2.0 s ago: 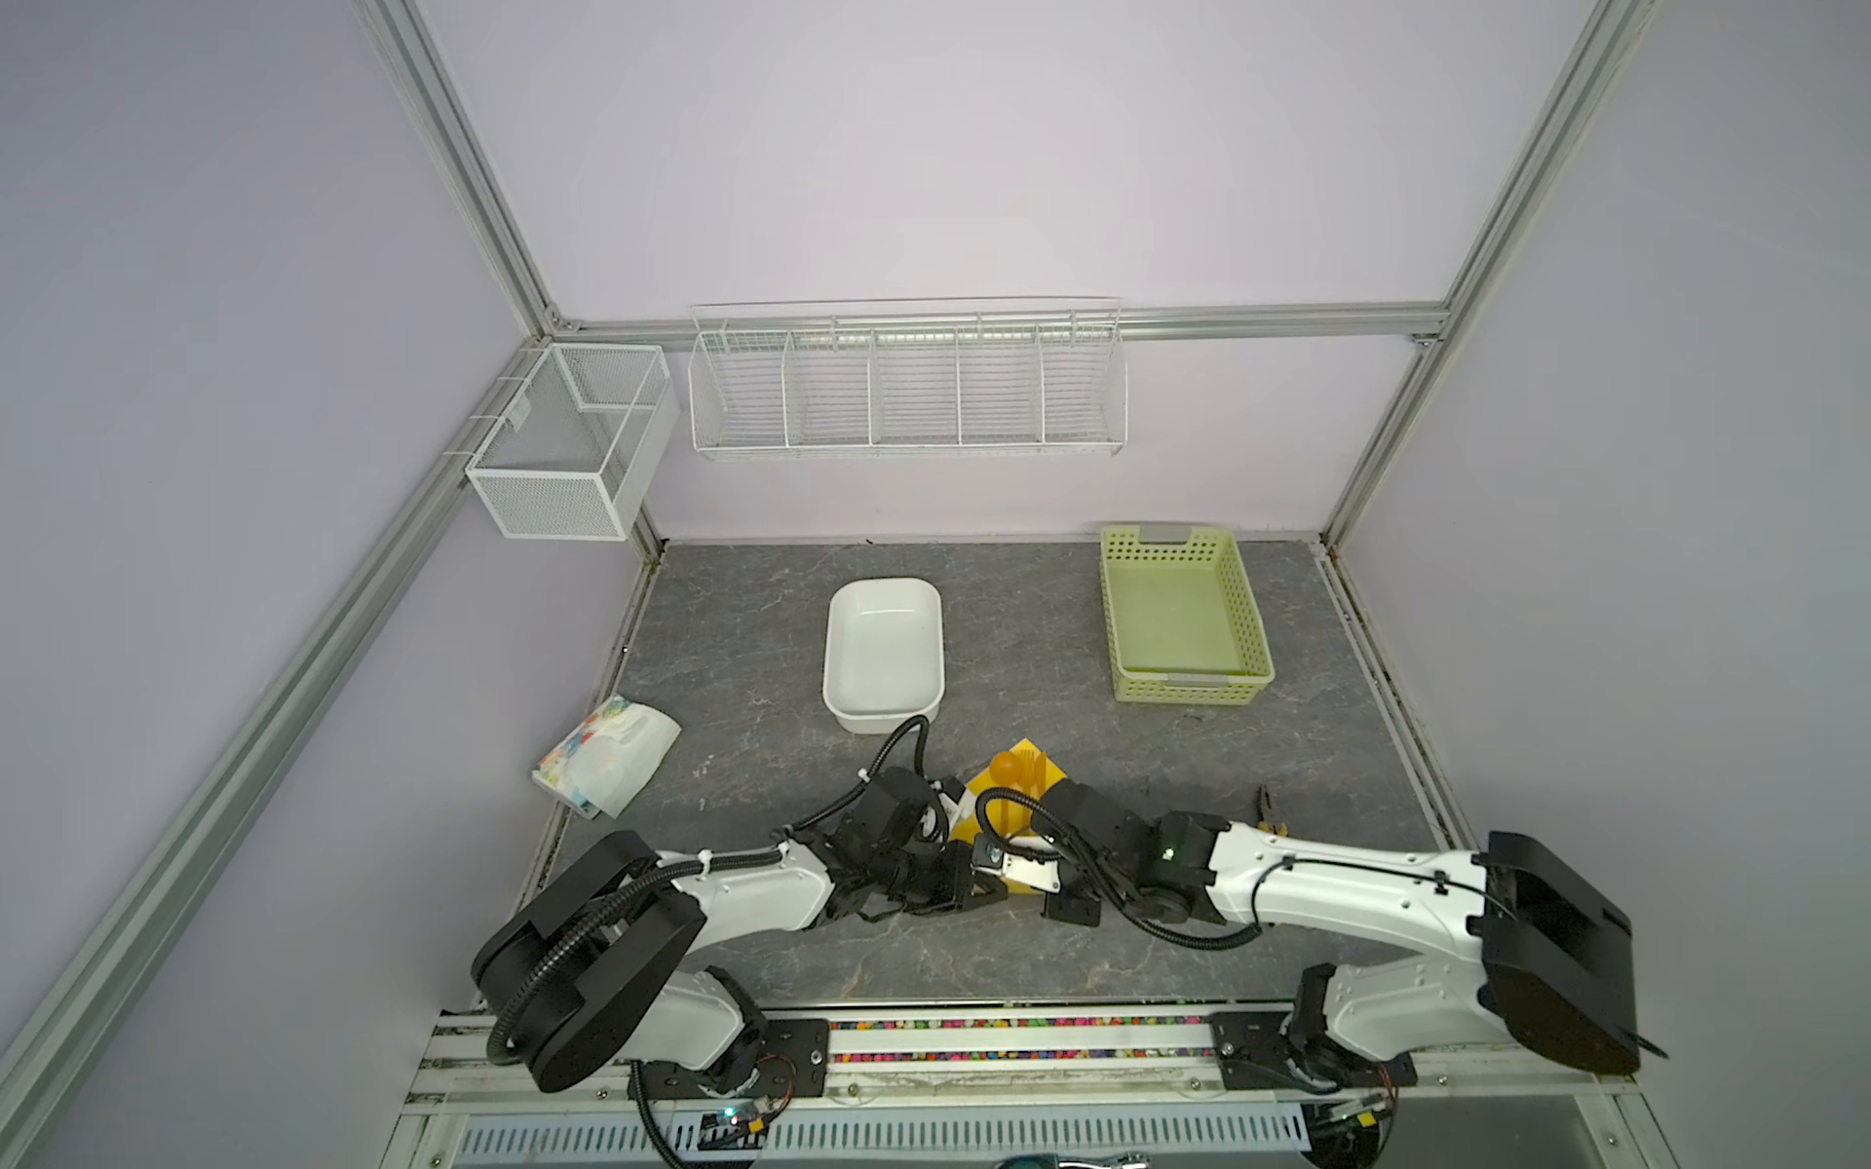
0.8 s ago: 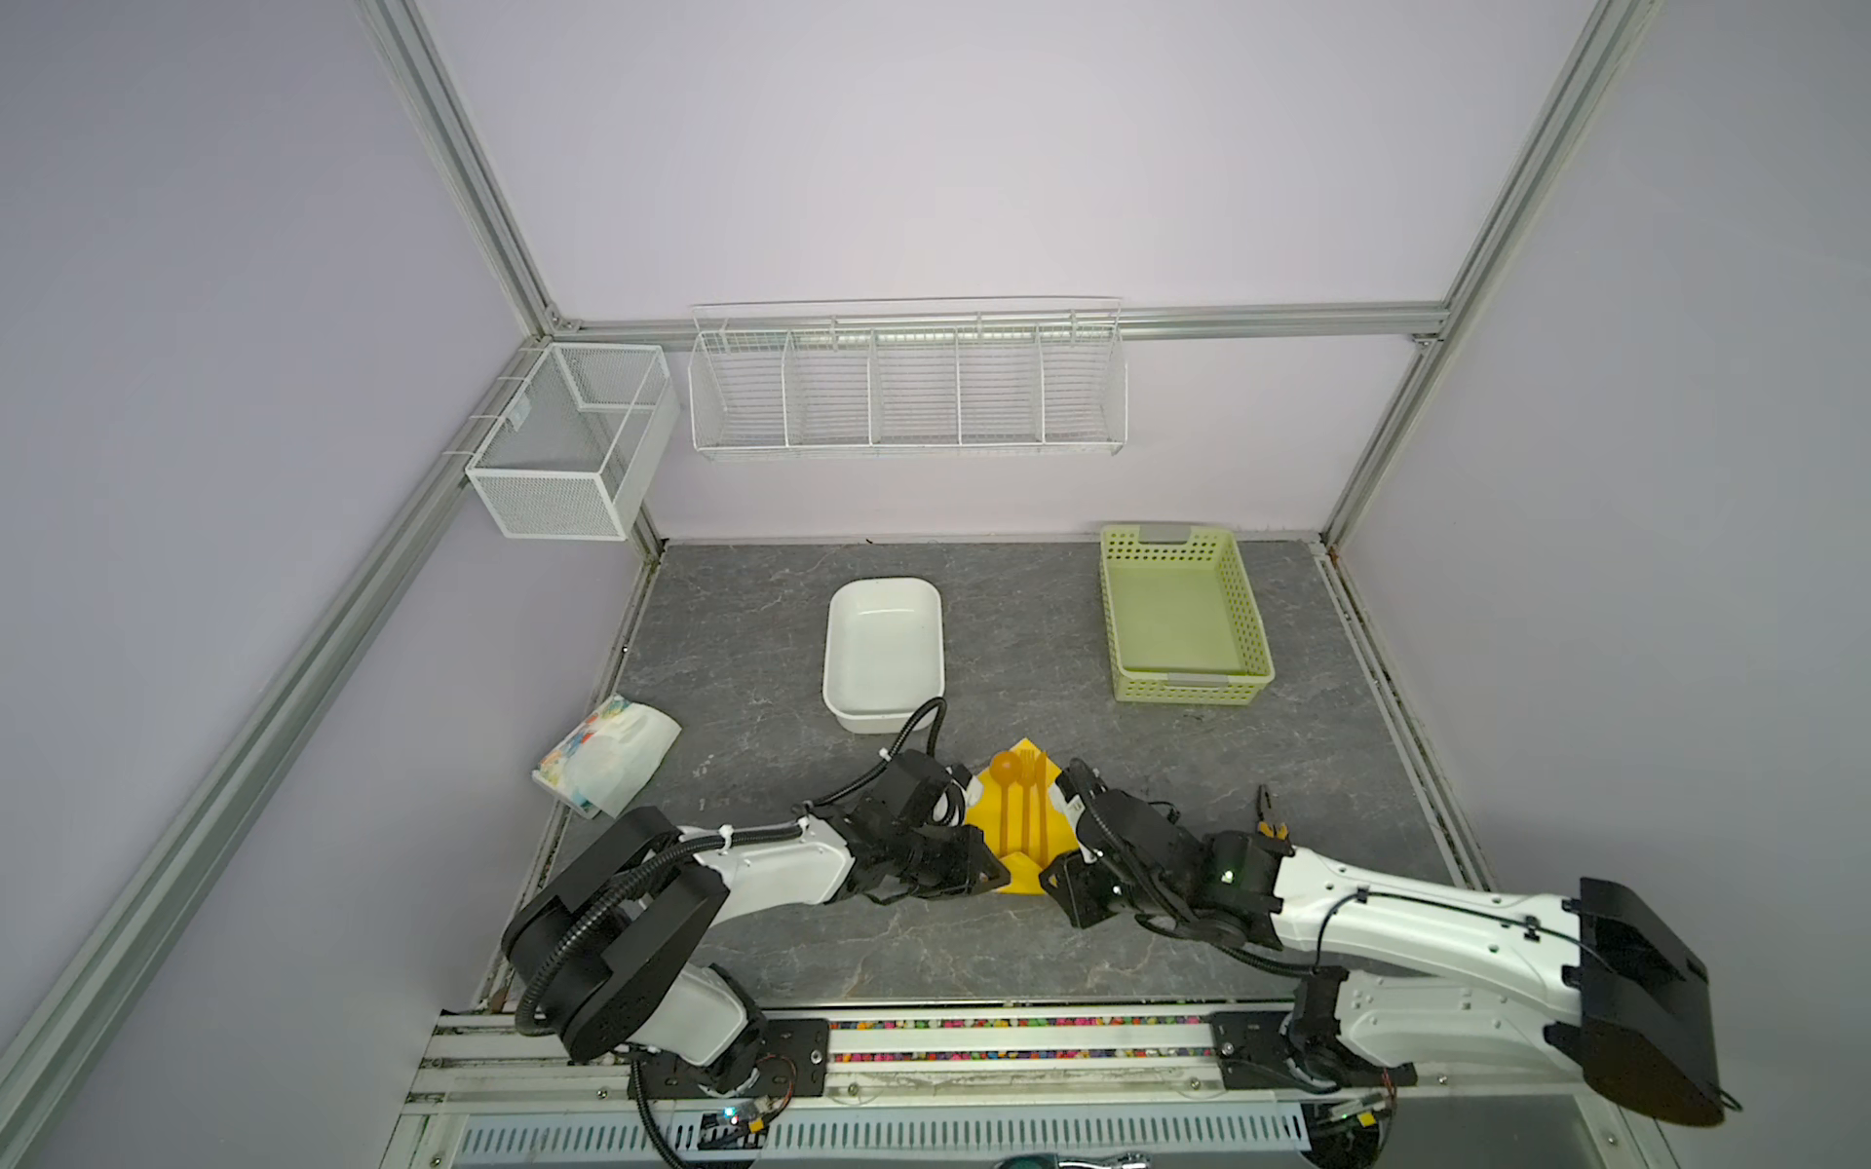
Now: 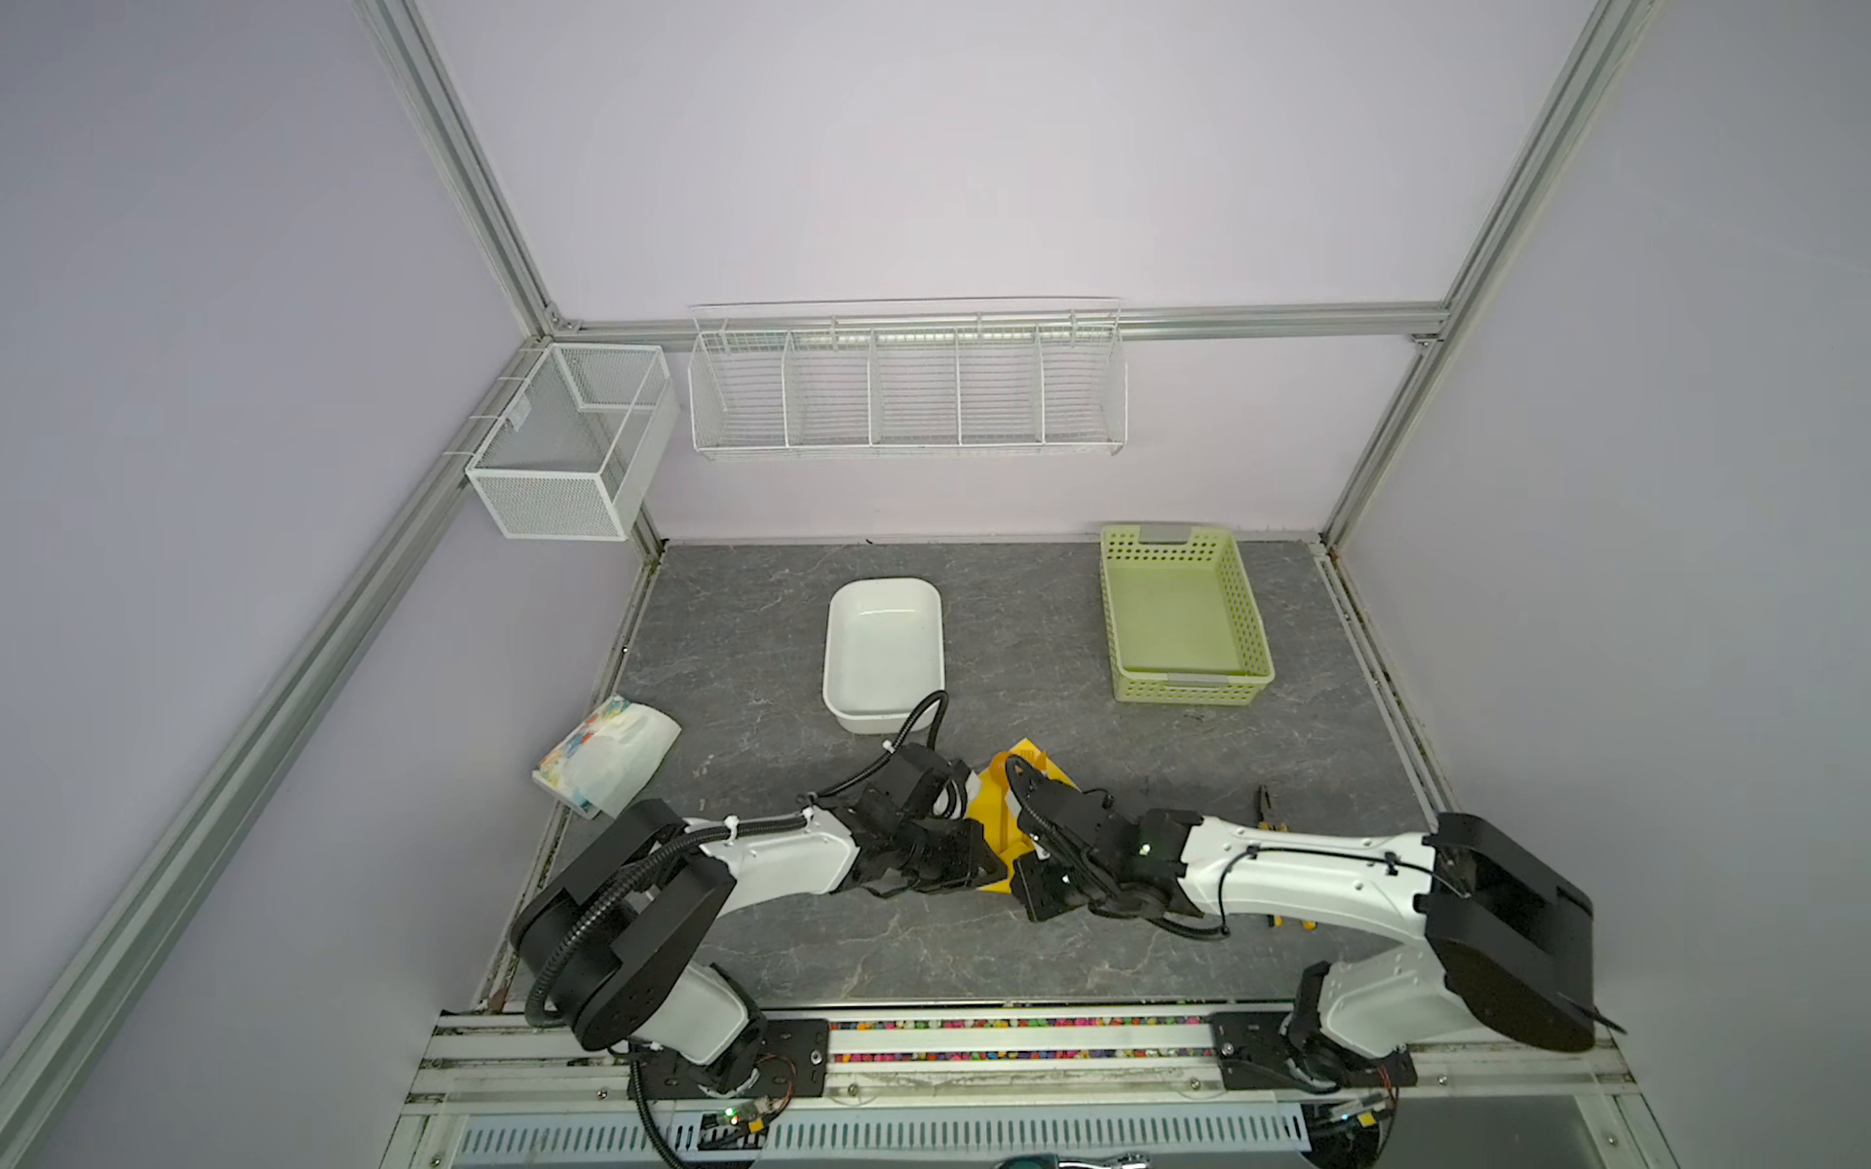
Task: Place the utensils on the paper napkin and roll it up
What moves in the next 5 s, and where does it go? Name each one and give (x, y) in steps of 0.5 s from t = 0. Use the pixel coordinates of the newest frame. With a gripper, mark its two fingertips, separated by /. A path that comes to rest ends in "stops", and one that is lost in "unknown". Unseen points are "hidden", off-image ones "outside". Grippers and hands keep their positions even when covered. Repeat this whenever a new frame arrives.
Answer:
right gripper: (1014, 886)/(1023, 874) (1026, 871)/(1032, 856) (1028, 871)/(1032, 853) (1029, 871)/(1032, 850) (1029, 869)/(1032, 848) (1027, 864)/(1028, 844) (1022, 858)/(1022, 837) stops

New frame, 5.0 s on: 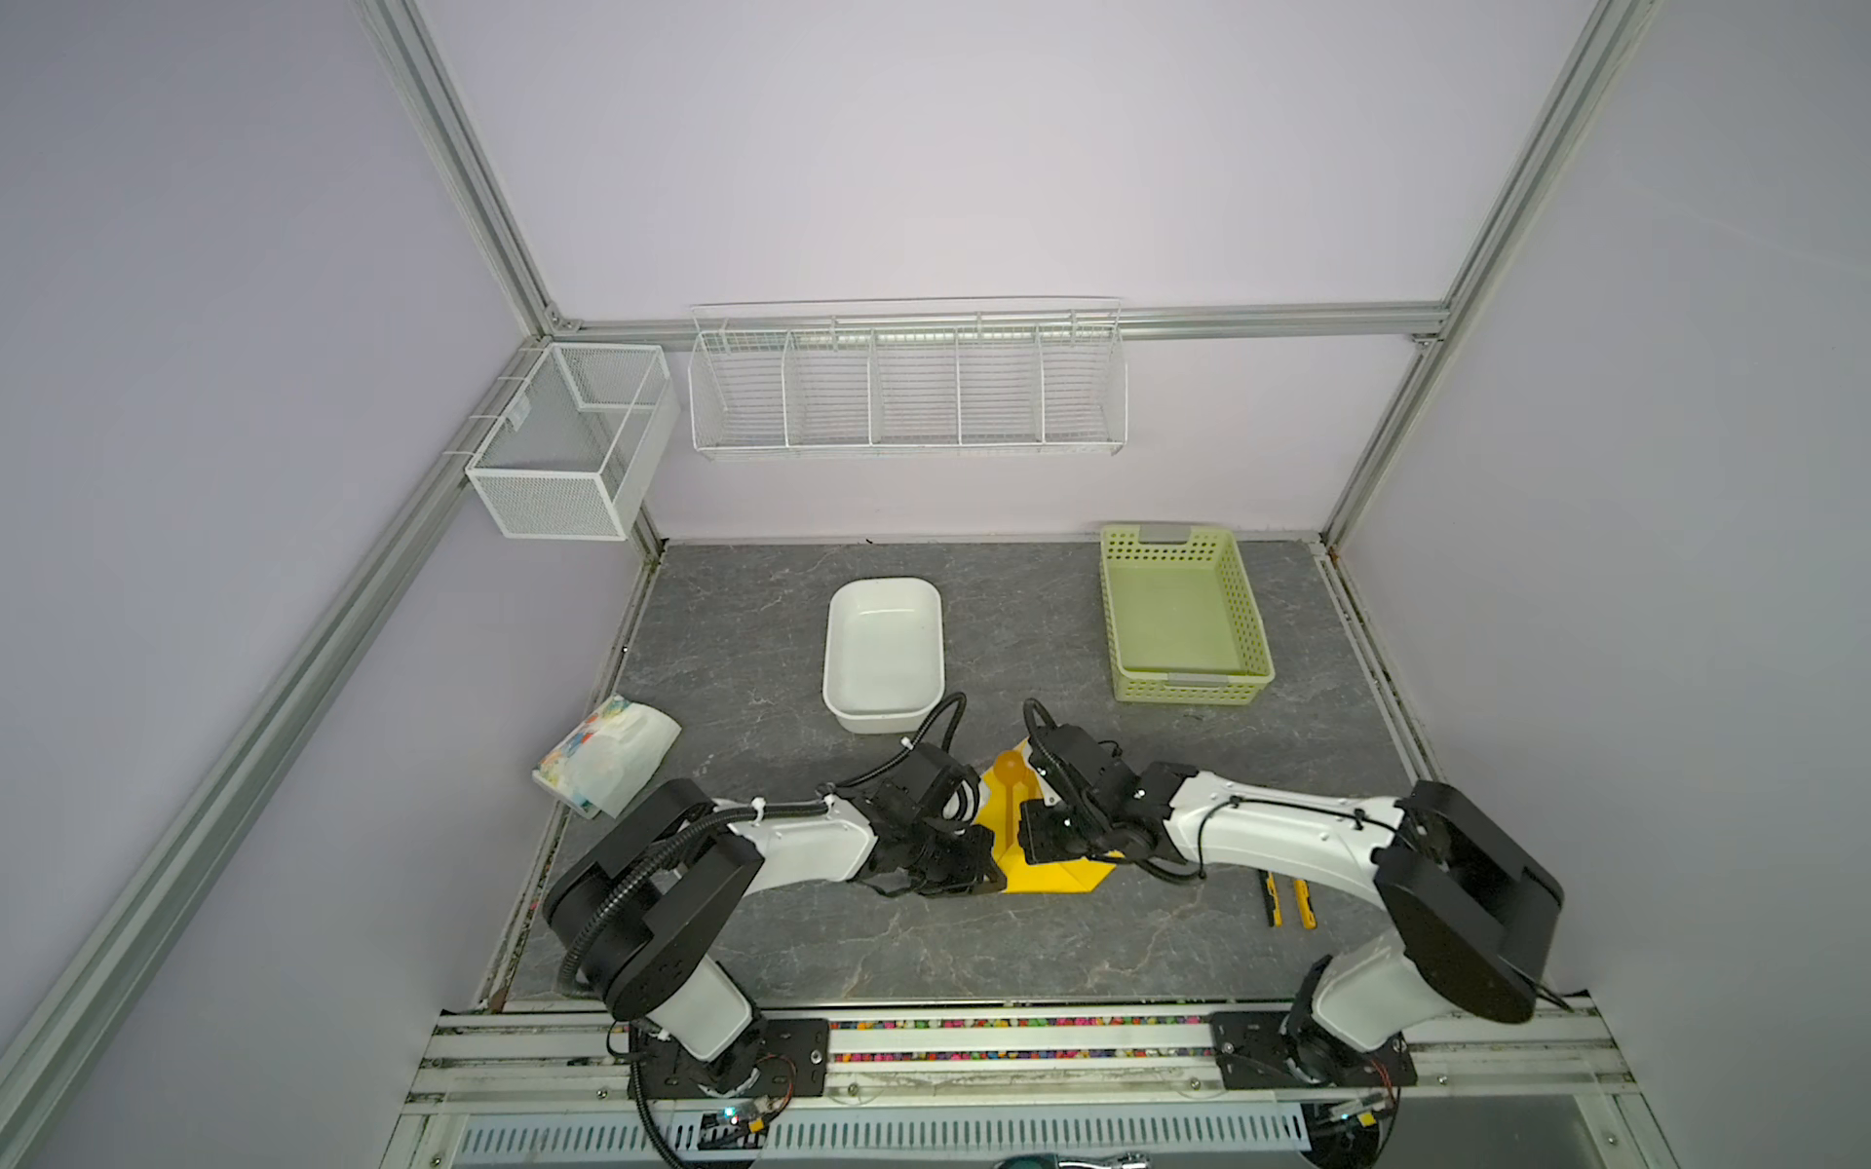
left gripper: (1006, 886)/(1003, 874) (1006, 886)/(1003, 874) (1006, 886)/(1003, 874) (1006, 886)/(1003, 874) (1006, 886)/(1003, 874) (1002, 886)/(999, 874) (993, 887)/(992, 876) (965, 885)/(967, 873) (961, 886)/(964, 874) (983, 884)/(986, 872) (998, 883)/(998, 871)
right gripper: (1023, 848)/(1023, 824) (1052, 868)/(1050, 853) (1062, 879)/(1059, 867) stops

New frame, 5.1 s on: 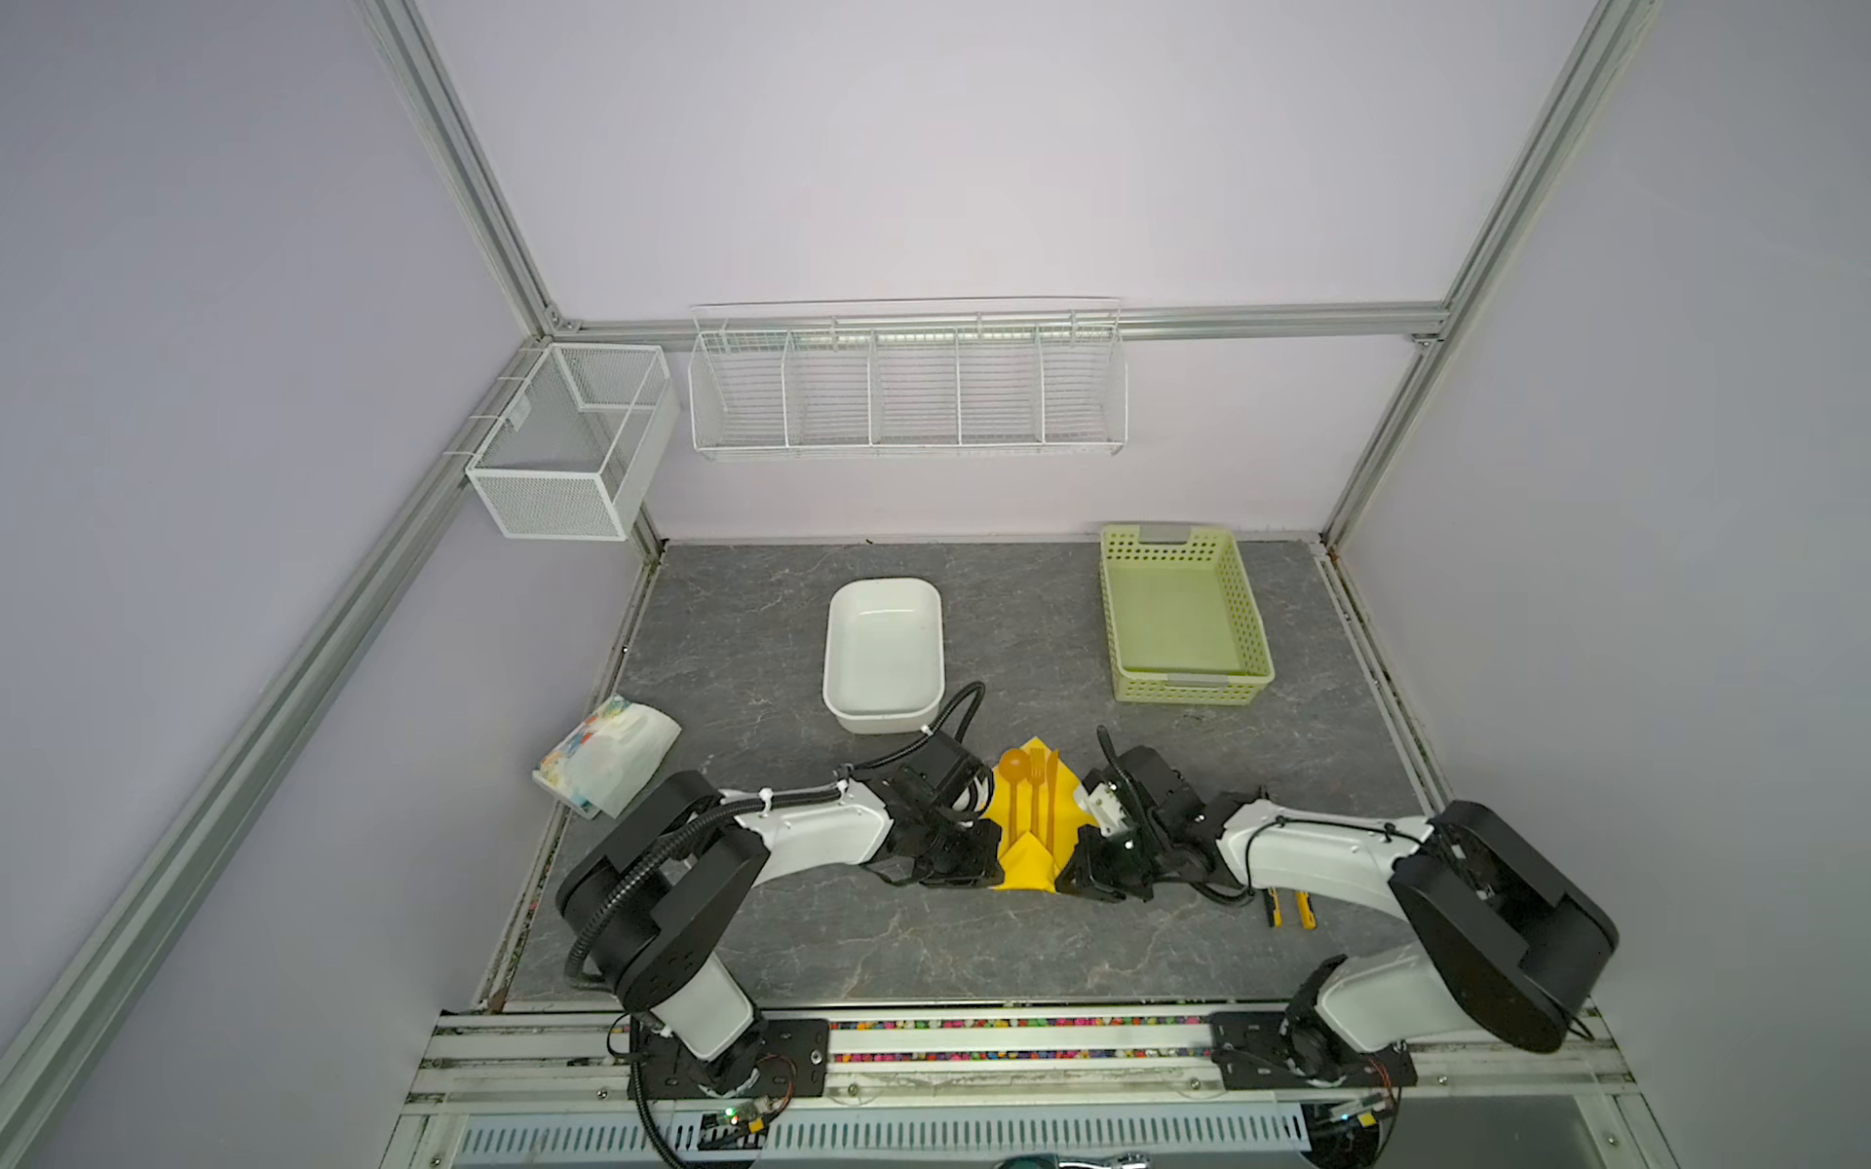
left gripper: (1000, 883)/(1000, 871) (1003, 883)/(1003, 871) (986, 887)/(988, 876) (994, 867)/(999, 856) (1018, 860)/(1024, 850) stops
right gripper: (1058, 888)/(1058, 877) (1076, 894)/(1076, 883) (1081, 892)/(1081, 880) (1079, 891)/(1079, 880) (1074, 889)/(1074, 877) (1092, 871)/(1091, 860) (1115, 850)/(1113, 838) (1131, 833)/(1129, 821) (1118, 833)/(1115, 822) (1104, 833)/(1102, 824) (1098, 830)/(1095, 821)

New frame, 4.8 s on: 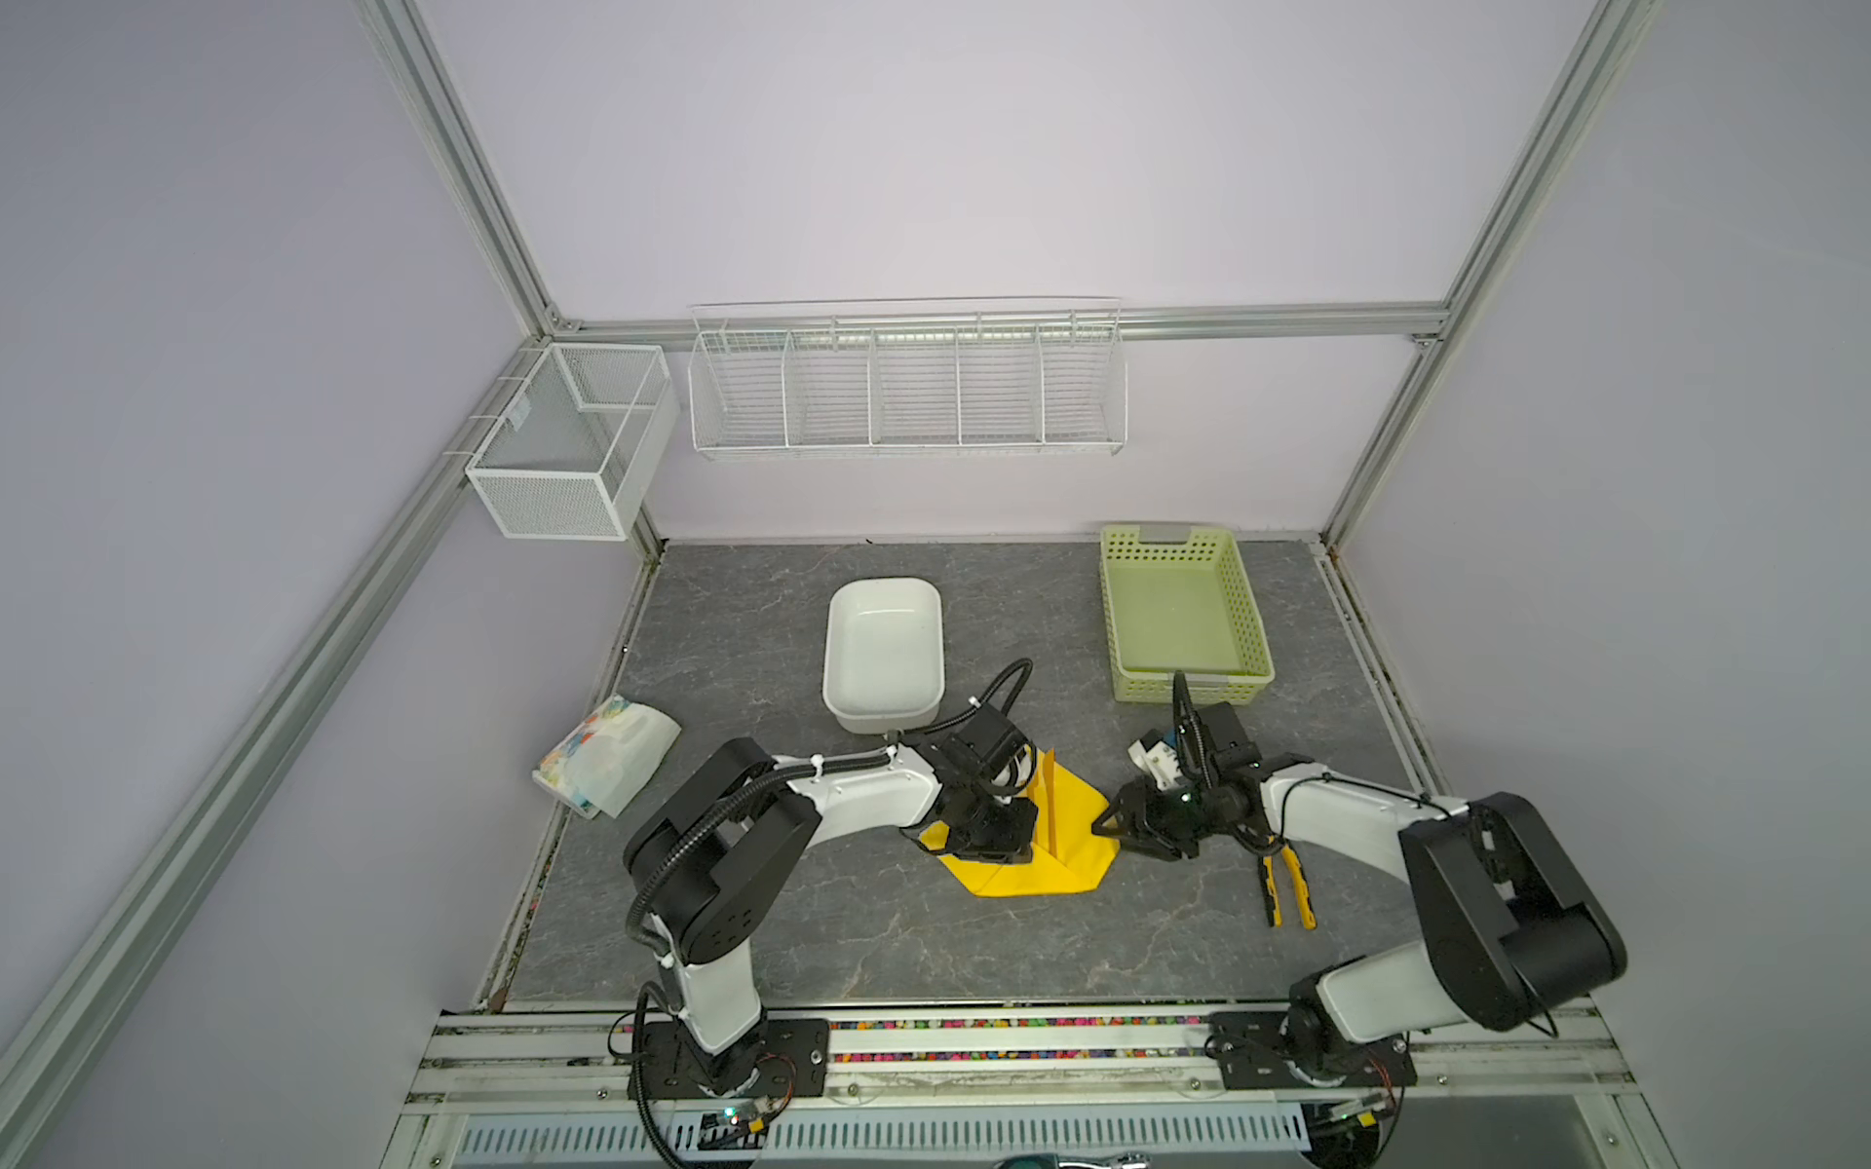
left gripper: (1026, 859)/(1032, 850) (1026, 859)/(1032, 850) (1026, 859)/(1032, 850) (1026, 859)/(1032, 850) (1026, 859)/(1032, 850) (1026, 859)/(1032, 850) (1026, 859)/(1032, 850) (1026, 861)/(1032, 852) (1023, 863)/(1029, 854) (1007, 872)/(1013, 863) (985, 886)/(994, 877)
right gripper: (1096, 833)/(1093, 824) (1101, 826)/(1098, 817) (1106, 818)/(1103, 810) (1103, 815)/(1100, 807) (1094, 815)/(1091, 806) (1066, 806)/(1064, 797) (1044, 801)/(1041, 792) (1035, 802)/(1032, 794) (1030, 804)/(1027, 795) (1022, 812)/(1019, 804) (1012, 820)/(1009, 812)

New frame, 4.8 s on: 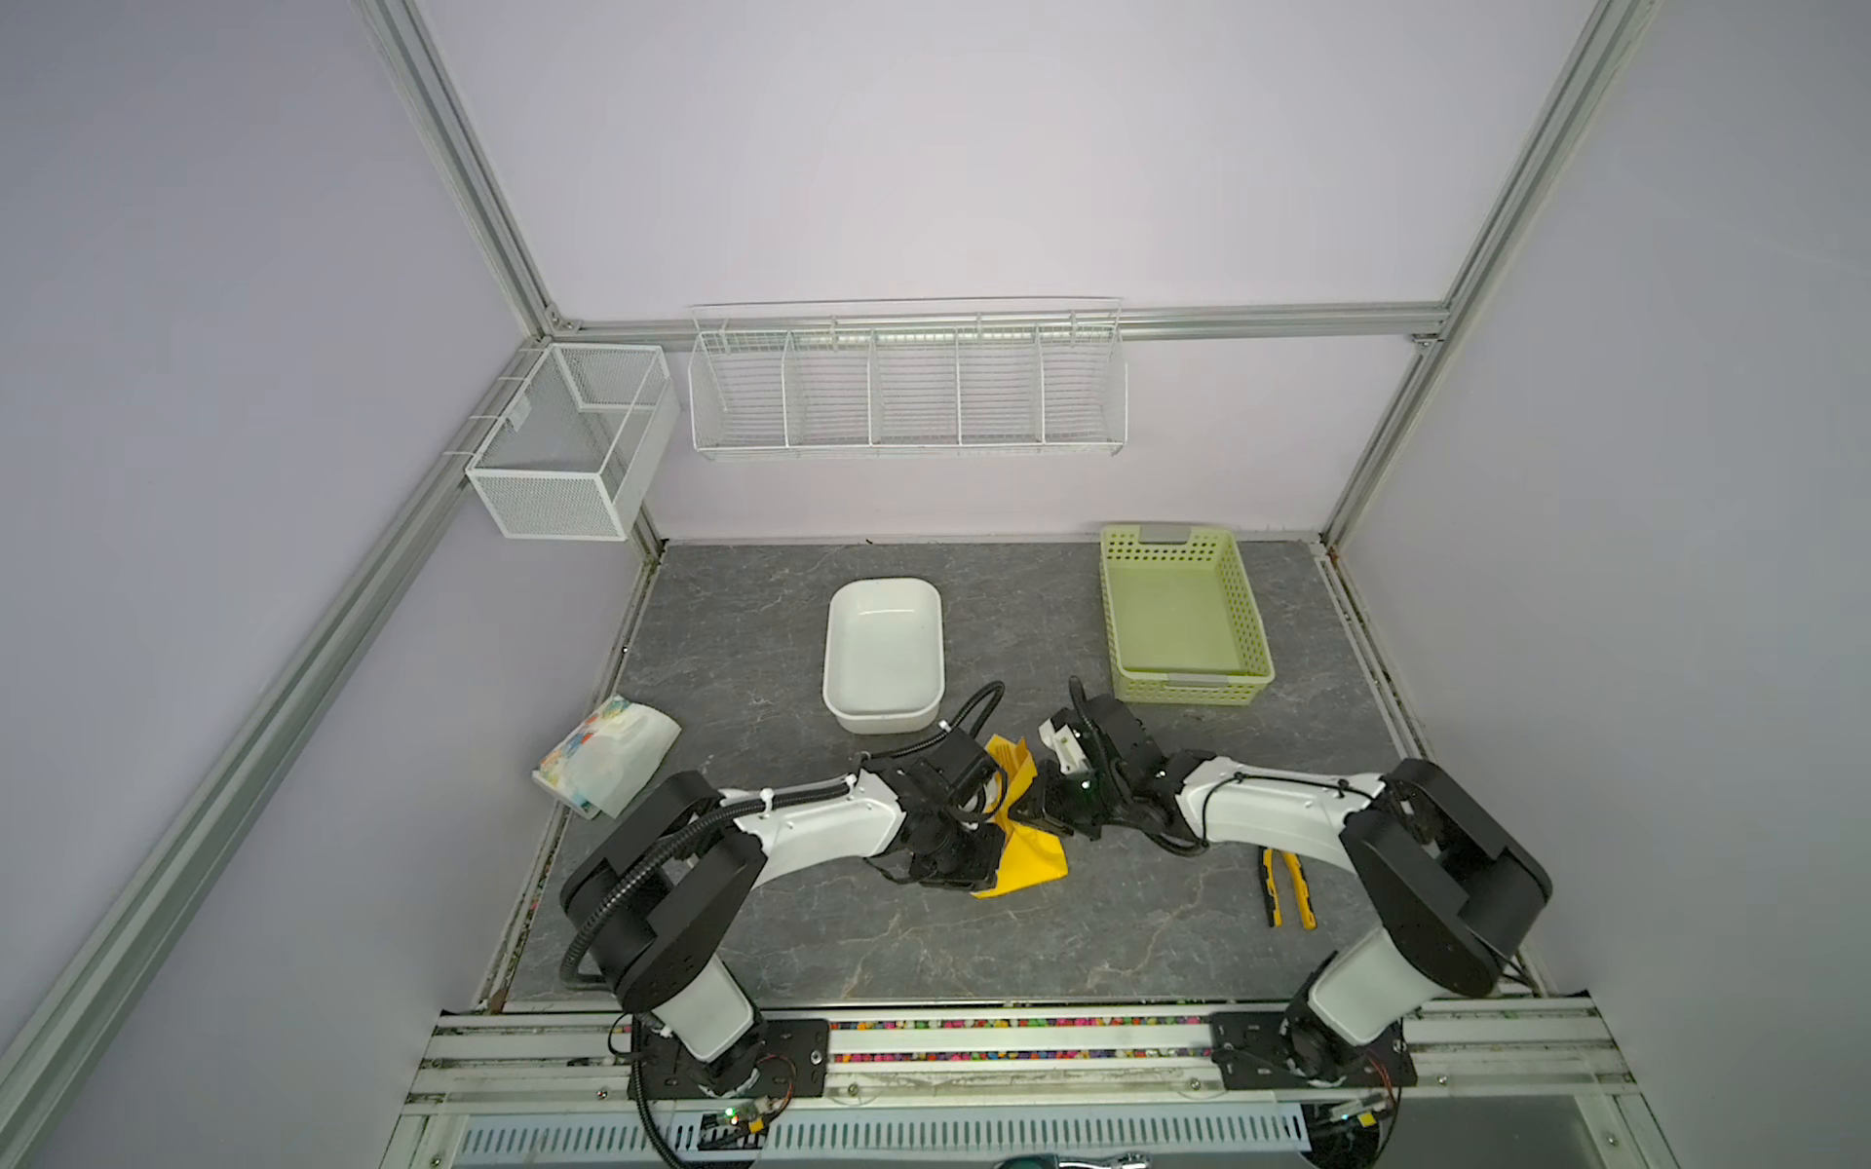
left gripper: (985, 886)/(994, 877) (985, 886)/(994, 877) (985, 886)/(994, 877) (984, 885)/(993, 876) (971, 871)/(979, 862) (971, 866)/(979, 857) (970, 861)/(979, 853) (963, 849)/(972, 840) stops
right gripper: (1014, 818)/(1011, 810) (1008, 825)/(1005, 816) (1002, 830)/(1002, 822) (999, 836)/(999, 827) (992, 842)/(992, 833) (1010, 849)/(1008, 841) (1026, 856)/(1023, 848) (1024, 856)/(1021, 848) (1018, 849)/(1015, 840) (1007, 847)/(1004, 838) (1000, 845)/(998, 836)

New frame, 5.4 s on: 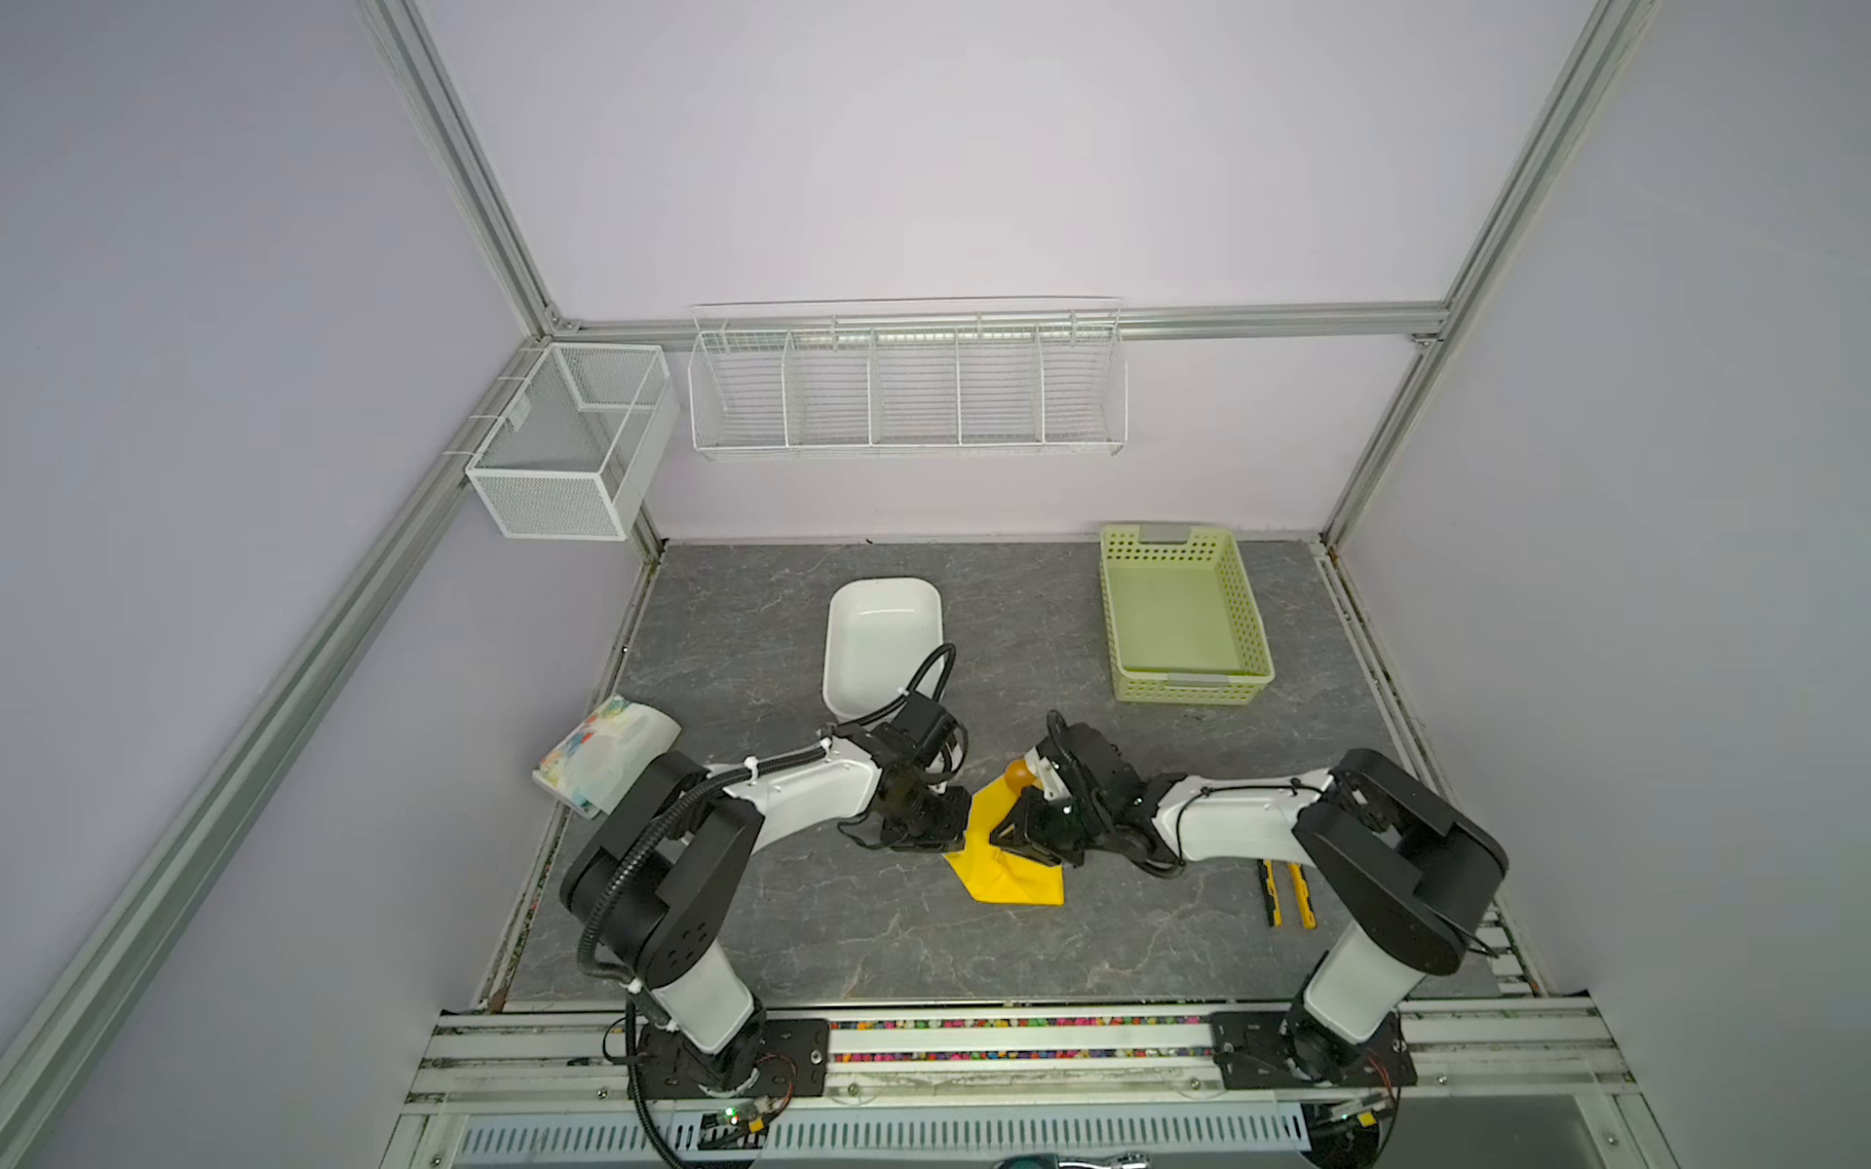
left gripper: (956, 848)/(965, 839) (953, 848)/(962, 839) (962, 839)/(971, 830) (989, 850)/(997, 839) (993, 871)/(999, 862) (988, 868)/(994, 859) (988, 851)/(996, 843) (996, 831)/(1005, 822) (991, 846)/(1000, 837) stops

